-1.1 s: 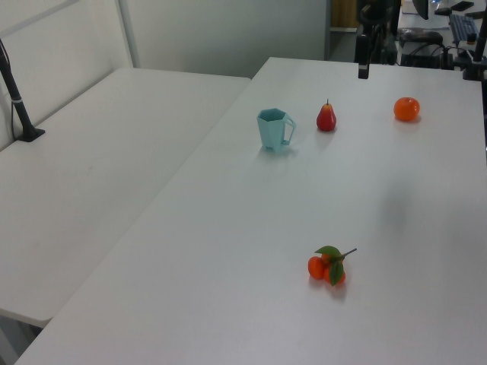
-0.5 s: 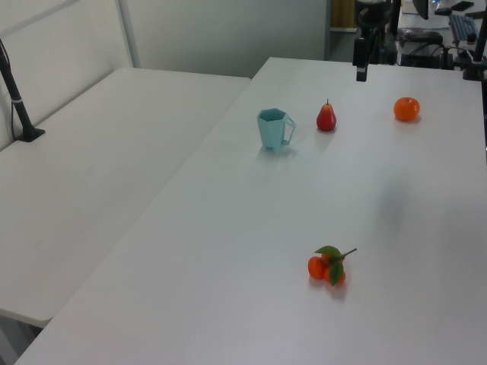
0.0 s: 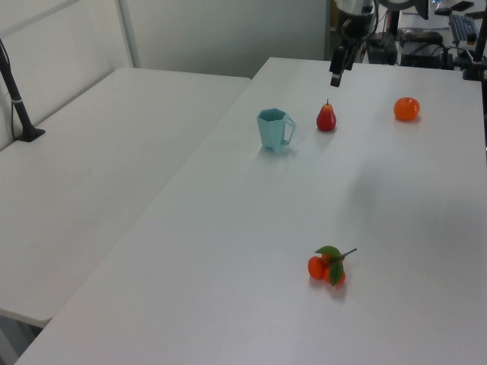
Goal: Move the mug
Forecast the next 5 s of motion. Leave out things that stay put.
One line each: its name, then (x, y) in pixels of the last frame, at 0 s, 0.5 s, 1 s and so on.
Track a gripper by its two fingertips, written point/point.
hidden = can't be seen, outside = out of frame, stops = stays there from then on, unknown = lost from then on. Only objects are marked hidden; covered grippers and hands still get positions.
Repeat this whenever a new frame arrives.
light blue hexagonal mug: (275, 129) (275, 129) (275, 129) (275, 129) (275, 128) (277, 116) (293, 107) (321, 131) (334, 152) (338, 159) (339, 160)
gripper: (345, 71)/(334, 86) (323, 94)/(311, 109) (311, 112)/(300, 128) (298, 123)/(289, 137) (292, 129)/(289, 134) (290, 122)/(287, 127) (312, 105)/(308, 109) (347, 132)/(343, 136) (356, 151)/(353, 156) (363, 153)/(354, 168) (361, 117)/(349, 137)

